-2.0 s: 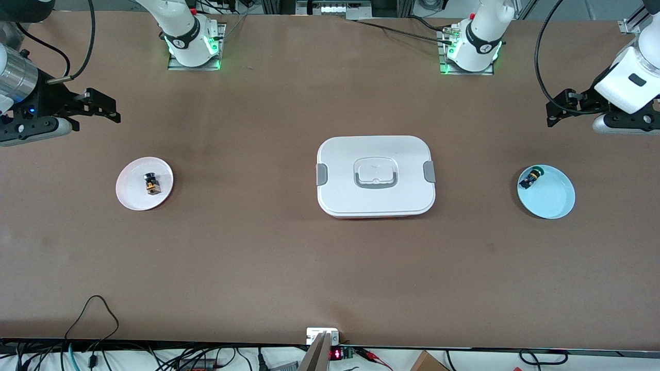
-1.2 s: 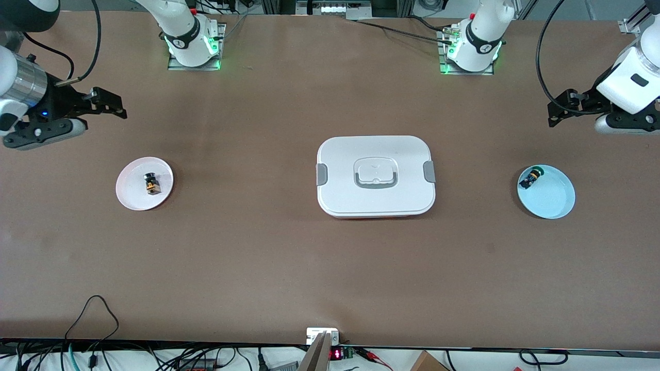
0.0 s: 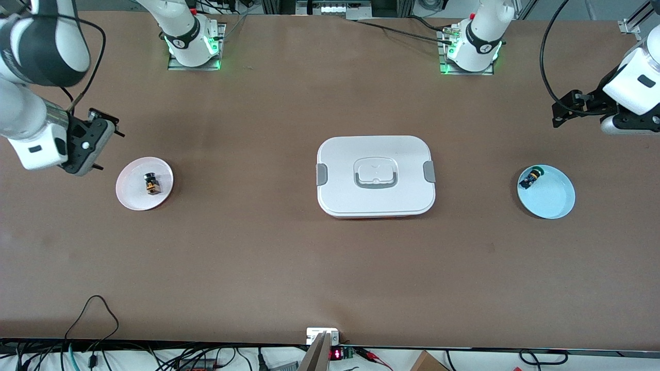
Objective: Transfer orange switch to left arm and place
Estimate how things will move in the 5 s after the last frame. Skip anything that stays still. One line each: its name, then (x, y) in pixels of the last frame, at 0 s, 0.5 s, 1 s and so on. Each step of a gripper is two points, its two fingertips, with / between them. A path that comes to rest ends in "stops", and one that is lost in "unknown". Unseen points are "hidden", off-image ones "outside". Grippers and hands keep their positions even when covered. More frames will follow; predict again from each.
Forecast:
orange and black switch: (152, 183) (152, 183) (152, 183) (152, 183) (152, 183) (152, 183) (152, 183) (152, 183) (152, 183) (156, 181) (184, 167)
robot's right gripper: (100, 166)/(120, 137) (126, 190)/(134, 161) (146, 197)/(147, 171) (152, 197)/(147, 172) (152, 197)/(145, 173) (152, 197)/(145, 174) (154, 198)/(147, 175) (155, 197)/(150, 174) (154, 195)/(150, 177) (157, 196)/(154, 178) (186, 178)/(183, 157)

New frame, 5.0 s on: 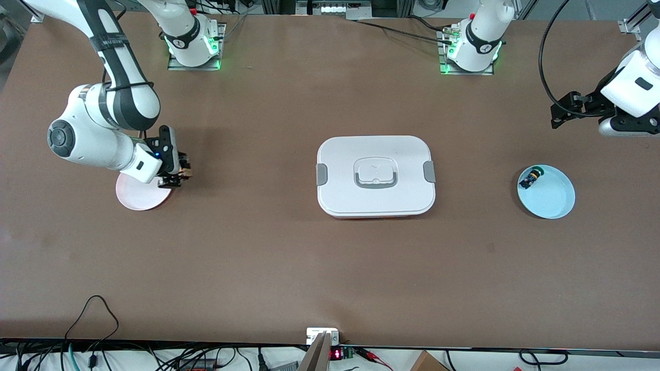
orange and black switch: (184, 167) (241, 143) (293, 123) (345, 103) (392, 87) (384, 99) stops
robot's left gripper: (554, 125)/(598, 126) (554, 125)/(598, 126) (554, 125)/(598, 126) (554, 125)/(598, 126) (554, 125)/(597, 126) (509, 122)/(545, 129) (489, 93)/(496, 110) (450, 88)/(451, 109) (406, 93)/(410, 113) (398, 99)/(396, 115) (387, 102)/(387, 110)
robot's right gripper: (186, 178)/(183, 157) (248, 154)/(245, 131) (320, 135)/(320, 108) (388, 99)/(390, 65) (396, 105)/(399, 67) (385, 119)/(389, 84) stops

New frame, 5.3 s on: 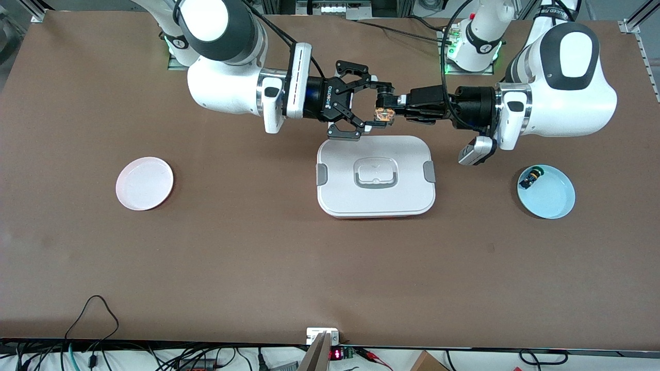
orange and black switch: (385, 104) (384, 104) (386, 108) (400, 113) (414, 116) (427, 114) (433, 118) (460, 141) (499, 163) (527, 181) (541, 197)
robot's left gripper: (384, 102)/(384, 109) (384, 103)/(384, 109) (386, 105)/(386, 111) (398, 113)/(397, 119) (412, 108)/(410, 114) (428, 111)/(426, 117) (431, 113)/(429, 119) (457, 138)/(460, 143) (497, 162)/(506, 165) (528, 177)/(539, 183) (547, 199)/(553, 208)
robot's right gripper: (387, 124)/(391, 89) (386, 124)/(390, 89) (376, 137)/(383, 91) (336, 149)/(338, 100) (231, 144)/(222, 99) (178, 150)/(174, 107) (114, 167)/(118, 126) (85, 165)/(104, 130) (93, 149)/(129, 134) (94, 149)/(131, 140) (77, 152)/(116, 143)

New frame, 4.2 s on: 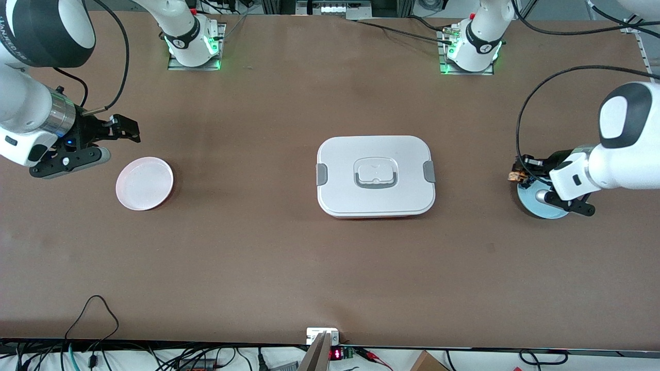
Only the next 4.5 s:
orange and black switch: (519, 171) (533, 188) (547, 204) (552, 207) stops
robot's left gripper: (513, 168)/(523, 171) (535, 187)/(544, 194) (551, 202)/(557, 212) (553, 195)/(559, 209) (555, 189)/(567, 216) (558, 172)/(580, 197) (551, 158)/(587, 172) (547, 140)/(590, 147) (565, 154)/(606, 154) (554, 149)/(594, 149)
robot's right gripper: (99, 150)/(136, 139) (87, 150)/(125, 140) (63, 152)/(104, 144) (58, 152)/(99, 145) stops

